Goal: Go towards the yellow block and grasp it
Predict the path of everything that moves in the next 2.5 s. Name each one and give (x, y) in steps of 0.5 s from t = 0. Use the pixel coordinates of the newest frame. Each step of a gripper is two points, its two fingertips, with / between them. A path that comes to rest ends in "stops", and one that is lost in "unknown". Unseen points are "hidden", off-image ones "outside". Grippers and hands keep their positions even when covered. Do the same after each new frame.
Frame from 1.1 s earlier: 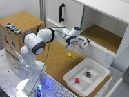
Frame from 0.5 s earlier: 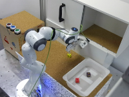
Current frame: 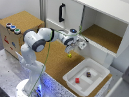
gripper: (74, 48)/(70, 52) (71, 52)/(66, 56) (70, 51)/(65, 55) (69, 50)/(64, 55) (72, 51)/(67, 55) (72, 51)/(68, 54)

